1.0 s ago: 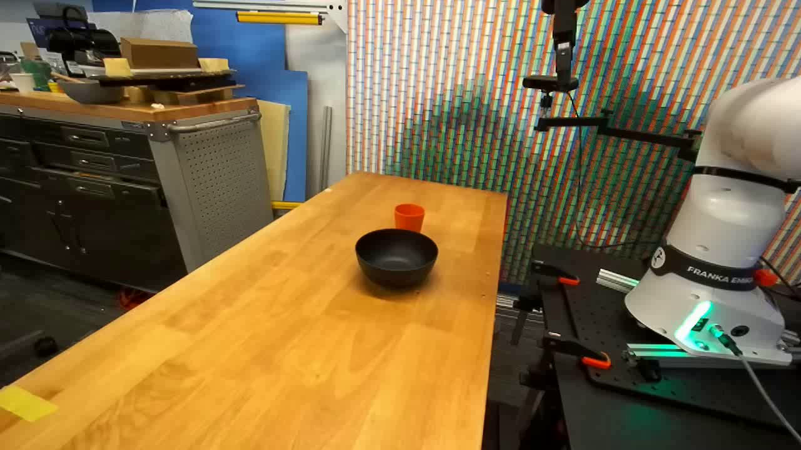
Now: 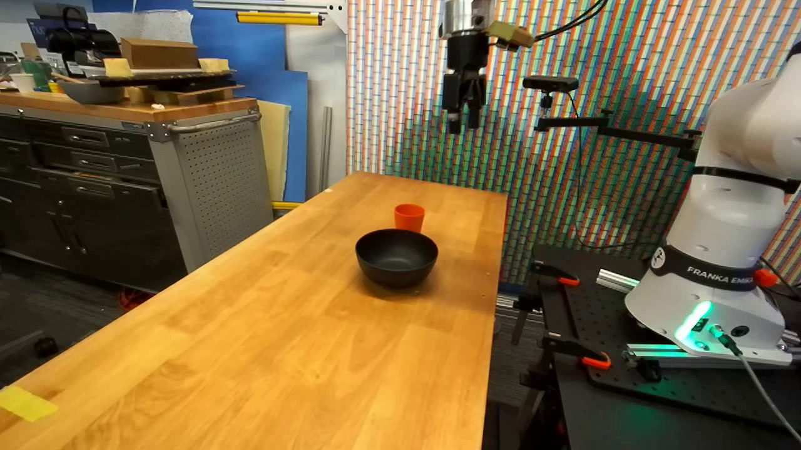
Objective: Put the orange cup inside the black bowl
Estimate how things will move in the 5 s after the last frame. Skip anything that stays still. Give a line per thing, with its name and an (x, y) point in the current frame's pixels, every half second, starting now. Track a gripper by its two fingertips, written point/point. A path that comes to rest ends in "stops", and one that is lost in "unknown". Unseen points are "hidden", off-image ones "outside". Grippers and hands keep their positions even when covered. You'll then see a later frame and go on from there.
orange cup: (409, 220) (409, 220) (409, 220) (409, 220) (410, 221) (412, 216) (416, 192) (418, 187) (415, 212) (407, 234) (398, 247)
gripper: (474, 127)/(457, 133) (431, 172)/(411, 185) (416, 189)/(396, 204) (415, 199)/(395, 214) (417, 203)/(396, 214) (418, 208)/(401, 215) (420, 187)/(403, 194) (421, 160)/(406, 166) (413, 194)/(402, 204) (404, 220)/(395, 233) (394, 232)/(386, 248)

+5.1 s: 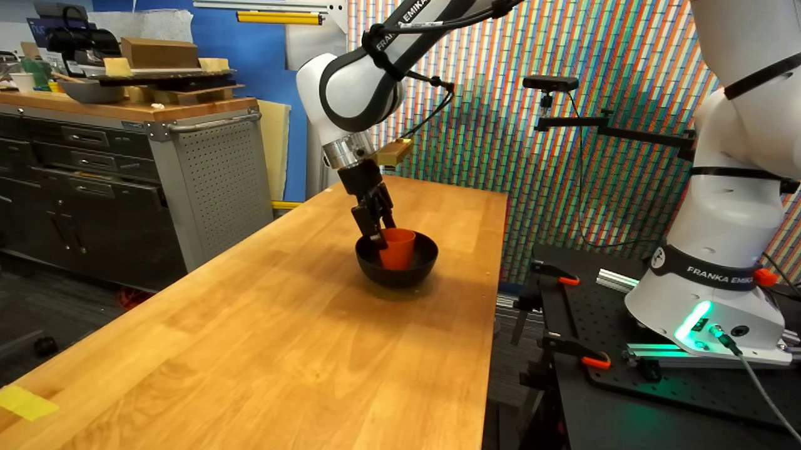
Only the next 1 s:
gripper: (392, 232)/(384, 247) (387, 215)/(377, 233) (396, 153)/(387, 170)

